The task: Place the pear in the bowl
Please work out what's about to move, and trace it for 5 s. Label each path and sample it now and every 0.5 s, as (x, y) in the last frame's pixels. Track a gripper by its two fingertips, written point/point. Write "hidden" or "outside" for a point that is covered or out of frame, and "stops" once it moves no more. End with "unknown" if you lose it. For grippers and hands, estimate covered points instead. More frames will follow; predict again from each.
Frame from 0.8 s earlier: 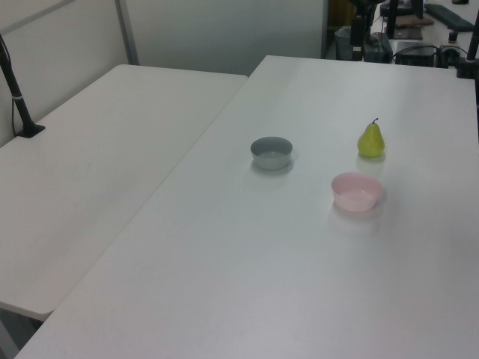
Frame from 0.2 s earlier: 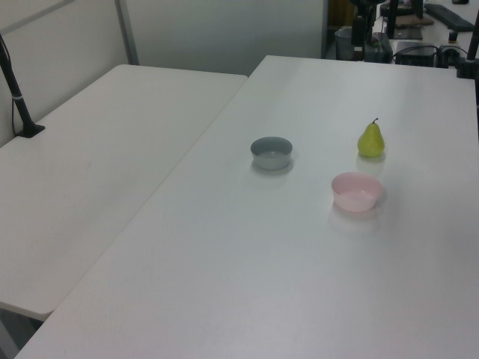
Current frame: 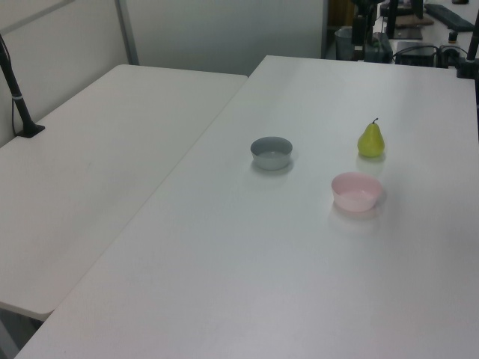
green pear: (371, 141) (371, 141) (371, 141) (371, 141) (371, 141) (371, 141) (371, 140) (364, 118) (361, 95) (365, 88) (369, 125)
gripper: (367, 44)/(359, 60) (373, 37)/(368, 52) (384, 67)/(382, 81) (385, 113)/(384, 128) (378, 126)/(375, 142) (373, 138)/(369, 154) (371, 138)/(368, 152) (361, 120)/(358, 134) (359, 90)/(356, 104) (363, 81)/(362, 96) (368, 123)/(372, 140)

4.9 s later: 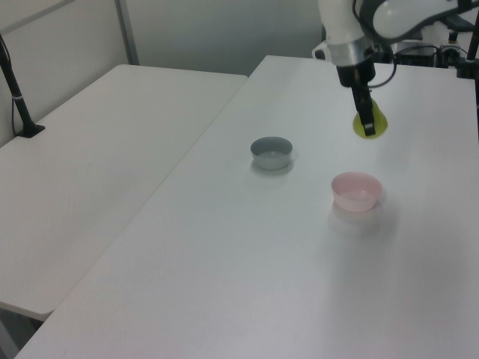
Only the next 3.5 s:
green pear: (370, 120) (364, 155) (360, 169) (360, 180) (355, 185) stops
gripper: (366, 117)/(370, 135) (361, 150)/(365, 169) (356, 165)/(358, 184) (356, 169)/(358, 189) (356, 168)/(358, 190) (355, 167)/(357, 189) (344, 141)/(344, 162) (343, 98)/(339, 117)

